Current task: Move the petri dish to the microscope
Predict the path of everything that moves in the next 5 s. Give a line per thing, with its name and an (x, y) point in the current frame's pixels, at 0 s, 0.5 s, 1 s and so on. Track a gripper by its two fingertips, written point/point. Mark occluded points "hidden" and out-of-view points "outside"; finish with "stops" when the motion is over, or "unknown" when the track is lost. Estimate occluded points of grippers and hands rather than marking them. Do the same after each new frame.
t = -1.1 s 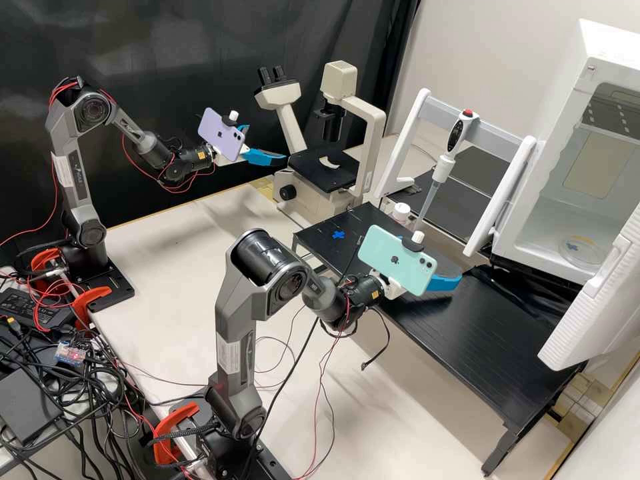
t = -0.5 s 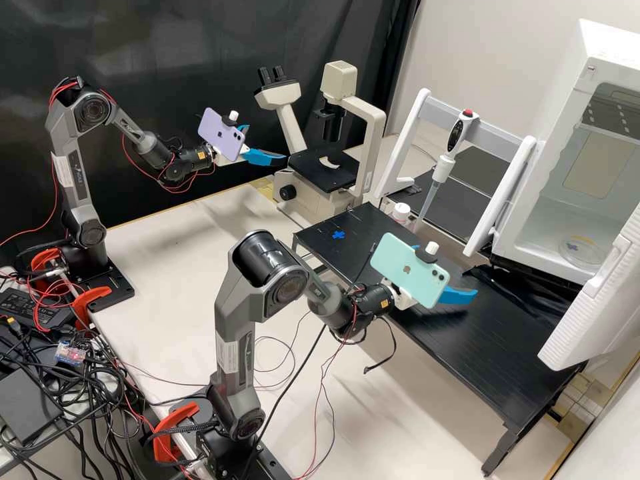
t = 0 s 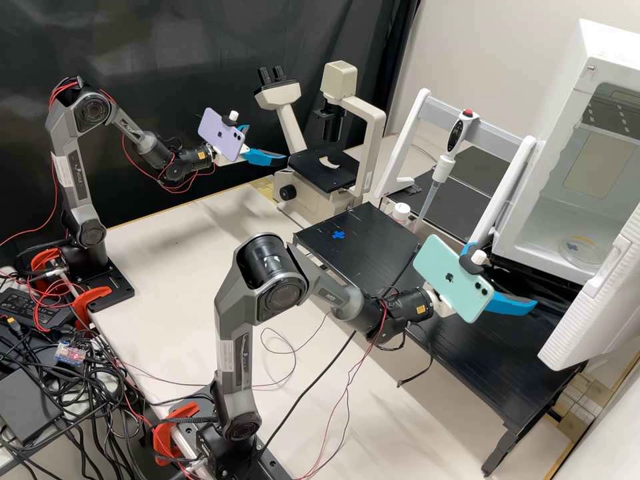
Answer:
clear petri dish: (582, 251) (582, 251) (582, 251) (582, 251) (582, 251) (582, 251) (582, 251) (582, 251) (577, 250) (560, 248) (494, 237)
robot's right gripper: (530, 305)/(477, 249) (586, 300)/(535, 242) (613, 279)/(559, 227) (617, 275)/(562, 230) (605, 270)/(573, 241) (605, 270)/(573, 242) (605, 270)/(573, 243) (599, 276)/(567, 247) (595, 272)/(562, 242) (586, 268)/(552, 233) (514, 252)/(478, 221)

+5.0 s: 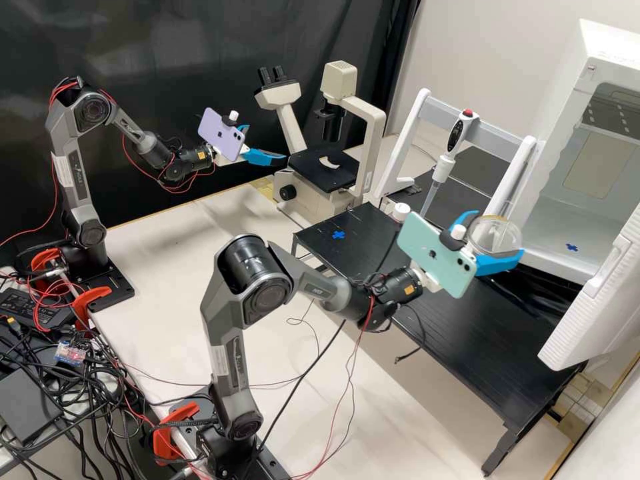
clear petri dish: (494, 237) (406, 210) (358, 182) (333, 169) hidden hidden hidden hidden hidden hidden (323, 159)
robot's right gripper: (514, 252)/(478, 221) (428, 221)/(390, 200) (382, 181)/(343, 171) (353, 167)/(316, 162) (351, 165)/(316, 160) (354, 166)/(321, 159) (349, 164)/(316, 159) (342, 163)/(309, 159) (350, 172)/(297, 162) (350, 176)/(298, 166) (349, 182)/(291, 172)

